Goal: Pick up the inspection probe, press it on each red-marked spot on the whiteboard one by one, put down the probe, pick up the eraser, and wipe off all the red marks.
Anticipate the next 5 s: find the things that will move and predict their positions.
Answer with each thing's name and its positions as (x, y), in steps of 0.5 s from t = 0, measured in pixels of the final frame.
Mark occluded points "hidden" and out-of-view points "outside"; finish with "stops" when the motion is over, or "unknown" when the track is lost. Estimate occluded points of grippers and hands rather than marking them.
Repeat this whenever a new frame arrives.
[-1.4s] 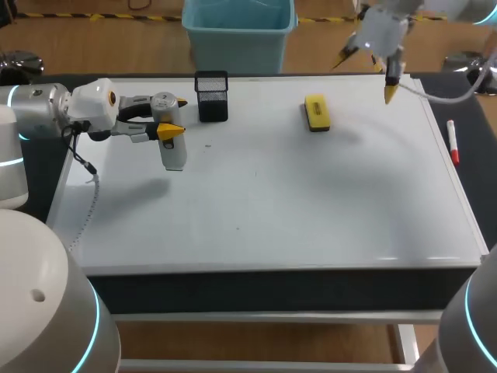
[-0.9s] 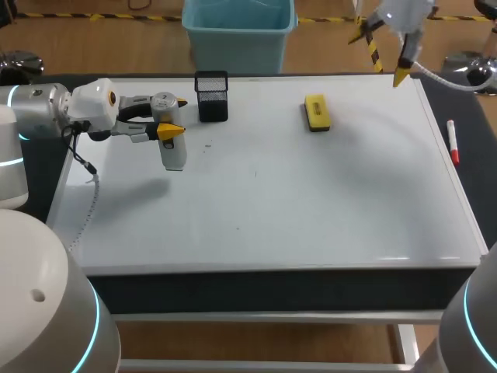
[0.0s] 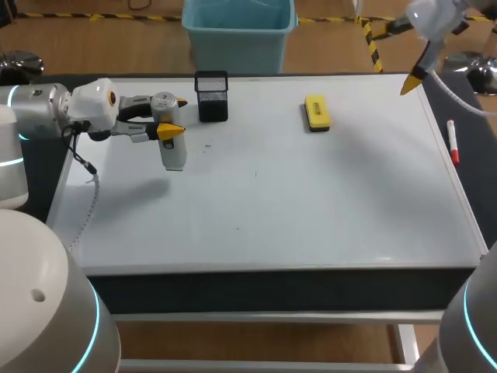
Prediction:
grey inspection probe: (169, 131) (169, 131) (169, 123) (173, 90) (186, 53) (196, 48) (207, 44) (207, 52) (208, 61) (209, 69) (210, 73)
robot's left gripper: (178, 113) (178, 113) (176, 108) (183, 66) (196, 32) (211, 21) (216, 24) (216, 32) (217, 41) (218, 49) (219, 54)

